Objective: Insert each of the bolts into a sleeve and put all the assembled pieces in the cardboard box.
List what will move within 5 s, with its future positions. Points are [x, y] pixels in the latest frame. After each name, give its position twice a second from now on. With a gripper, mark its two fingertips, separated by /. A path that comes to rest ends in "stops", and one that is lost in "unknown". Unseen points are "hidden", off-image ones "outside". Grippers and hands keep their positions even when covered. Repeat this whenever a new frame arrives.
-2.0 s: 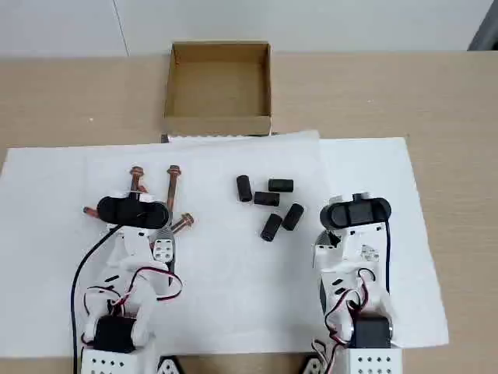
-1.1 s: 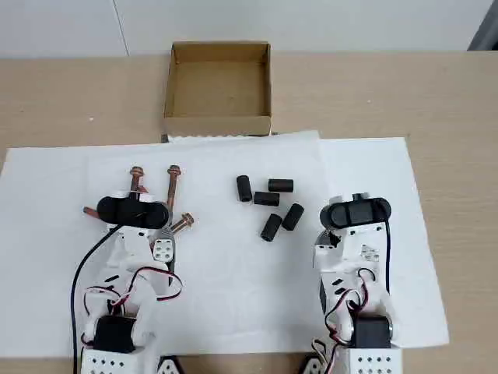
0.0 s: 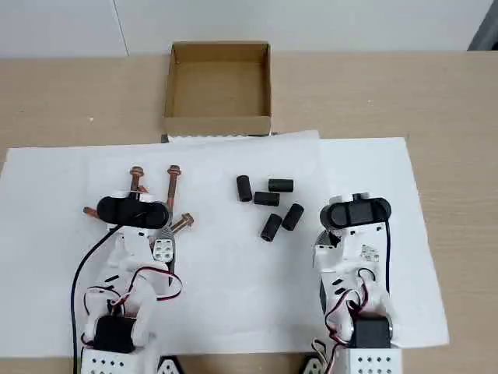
left gripper: [155, 217]/[162, 217] [155, 217]/[162, 217] [144, 221]/[153, 223] [138, 187]/[147, 189] [103, 175]/[112, 175] [100, 177]/[109, 177] [109, 185]/[117, 186] [119, 198]/[127, 198] [126, 204]/[135, 204] [127, 203]/[138, 203] [128, 205]/[139, 205]
right gripper: [328, 224]/[336, 222] [328, 224]/[336, 222] [328, 224]/[336, 222] [328, 224]/[336, 222] [328, 224]/[336, 222] [334, 222]/[342, 221] [343, 211]/[354, 211] [339, 190]/[354, 190] [301, 204]/[320, 206] [284, 209]/[307, 211] [283, 217]/[306, 221]

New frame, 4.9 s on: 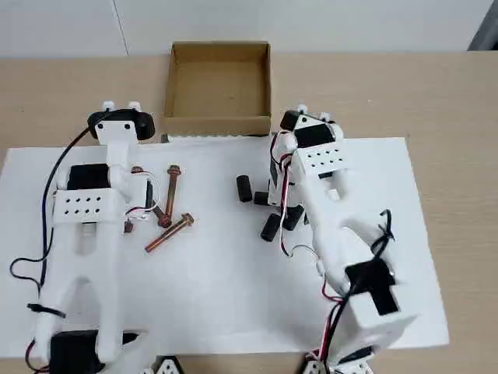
copper bolt: [170, 232] [170, 232] [170, 232] [170, 232] [170, 232] [170, 232] [170, 232] [170, 232] [170, 232] [172, 235] [182, 222]
black sleeve: [293, 217] [293, 217] [293, 218] [291, 198] [319, 181] [338, 200] [357, 219] [361, 223] [361, 223] [361, 224] hidden
left gripper: [128, 205]/[139, 205] [128, 205]/[139, 205] [128, 204]/[139, 204] [128, 204]/[139, 204] [145, 206]/[157, 210] [155, 209]/[168, 216] [165, 213]/[178, 222] [169, 216]/[183, 227] [172, 219]/[187, 232] [175, 223]/[186, 233] [185, 211]/[192, 217]
right gripper: [283, 217]/[307, 221] [280, 219]/[303, 223] [282, 219]/[300, 221] [282, 199]/[300, 203] [310, 182]/[328, 185] [330, 200]/[347, 204] [349, 219]/[366, 223] [352, 223]/[370, 227] [352, 223]/[370, 227] [352, 224]/[370, 228] [359, 219]/[377, 223]

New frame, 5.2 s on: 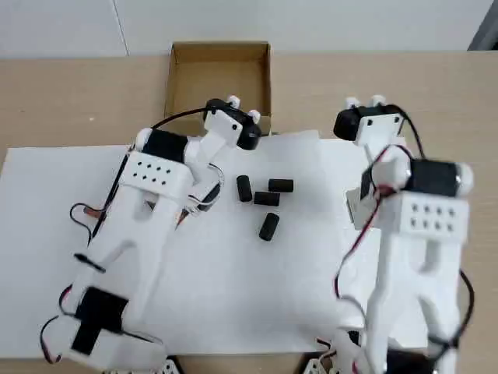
copper bolt: [188, 212] [188, 210] [194, 204] [192, 206] [197, 206] [205, 205] [215, 212] [225, 217] [233, 234] [233, 234] hidden
black sleeve: hidden [367, 227] [348, 225] [286, 224] [265, 232] hidden hidden hidden hidden hidden hidden
left gripper: [190, 201]/[198, 206] [192, 193]/[202, 197] [195, 192]/[206, 196] [187, 192]/[200, 194] [181, 195]/[197, 192] [186, 195]/[203, 190] [198, 204]/[215, 202] [213, 216]/[227, 222] [212, 216]/[225, 221] [183, 195]/[198, 195] [160, 208]/[170, 209]
right gripper: [363, 216]/[382, 219] [360, 233]/[378, 230] [339, 227]/[357, 223] [279, 228]/[295, 221] [248, 240]/[262, 230] [232, 244]/[245, 233] [229, 243]/[242, 233] [229, 242]/[242, 231] [229, 243]/[242, 232] [229, 243]/[242, 232] [259, 230]/[275, 222]

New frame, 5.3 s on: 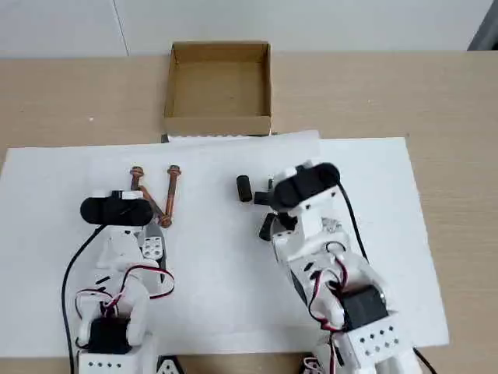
copper bolt: hidden [286, 151] [262, 85] [248, 72] hidden hidden [246, 94] stops
black sleeve: [286, 220] [285, 150] [262, 86] hidden hidden hidden [247, 98] stops
right gripper: [278, 223]/[295, 217] [277, 153]/[293, 149] [255, 89]/[270, 85] [242, 79]/[257, 74] [240, 89]/[256, 84] [241, 87]/[262, 81] [248, 85]/[271, 80] [259, 112]/[282, 108] [270, 138]/[293, 136] [275, 177]/[298, 177] [272, 217]/[293, 220]

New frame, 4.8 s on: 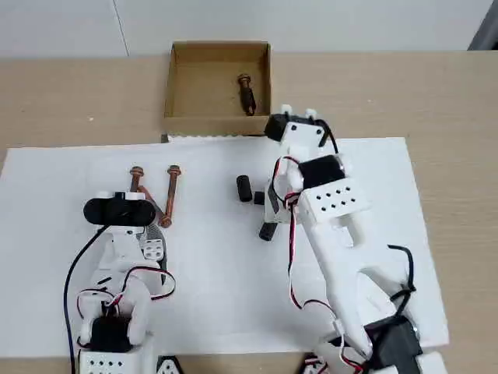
black sleeve: [268, 227] [268, 227] [268, 227] [268, 227] [267, 225] [264, 221] hidden hidden [315, 229] [331, 233] [331, 233]
left gripper: [147, 219]/[155, 220] [147, 219]/[155, 220] [147, 219]/[155, 220] [147, 219]/[155, 220] [147, 219]/[155, 220] [147, 219]/[155, 220] [147, 219]/[155, 220] [145, 222]/[153, 223] [143, 225]/[150, 226] [137, 219]/[146, 220] [127, 188]/[137, 190]
right gripper: [273, 211]/[296, 213] [266, 221]/[288, 224] [258, 227]/[279, 231] [256, 227]/[277, 231] [258, 225]/[275, 230] [256, 221]/[273, 225] [251, 188]/[268, 192] [276, 208]/[294, 208] [306, 237]/[325, 236] [321, 239]/[342, 241] [321, 239]/[342, 241]

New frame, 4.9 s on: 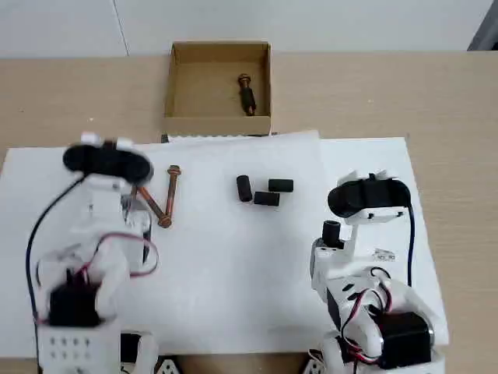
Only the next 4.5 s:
copper bolt: [133, 192] hidden [133, 192] [133, 192] [133, 192] [133, 192] [133, 192] [130, 190] [118, 169] [97, 124]
left gripper: [127, 196]/[136, 197] [134, 173]/[147, 175] [131, 173]/[146, 174] [125, 178]/[141, 178] [125, 180]/[141, 181] [125, 183]/[141, 184] [127, 184]/[141, 185] [127, 181]/[139, 182] [115, 157]/[125, 159] [94, 111]/[104, 112]

